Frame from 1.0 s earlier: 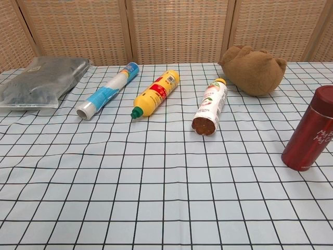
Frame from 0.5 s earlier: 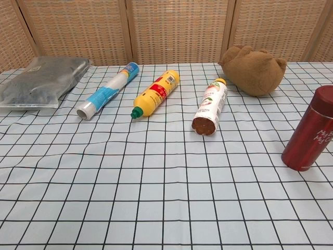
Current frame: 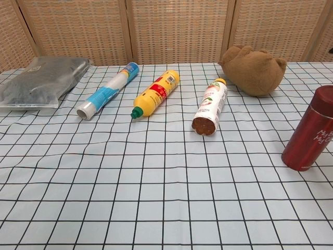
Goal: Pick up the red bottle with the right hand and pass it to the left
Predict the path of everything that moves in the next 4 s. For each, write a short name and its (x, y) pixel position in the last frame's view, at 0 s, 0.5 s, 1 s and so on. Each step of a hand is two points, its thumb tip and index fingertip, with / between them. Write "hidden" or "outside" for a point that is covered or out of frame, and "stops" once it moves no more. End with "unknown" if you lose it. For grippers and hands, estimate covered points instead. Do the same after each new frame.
red thermos bottle: (314, 129) (314, 129) (312, 126) (306, 106) (271, 61) (203, 53) (186, 63) (184, 64) (185, 68)
left robot hand: outside outside outside outside (46, 113)/(73, 40) (149, 96)/(159, 36) (177, 97)/(178, 47) (201, 101)/(196, 61) (202, 95)/(198, 70)
right robot hand: outside (332, 118)/(307, 93) (330, 126)/(306, 102) (327, 107)/(304, 85) (286, 59)/(262, 36) (215, 47)/(197, 19) (195, 59)/(179, 28) (192, 61)/(177, 30) (197, 62)/(182, 33)

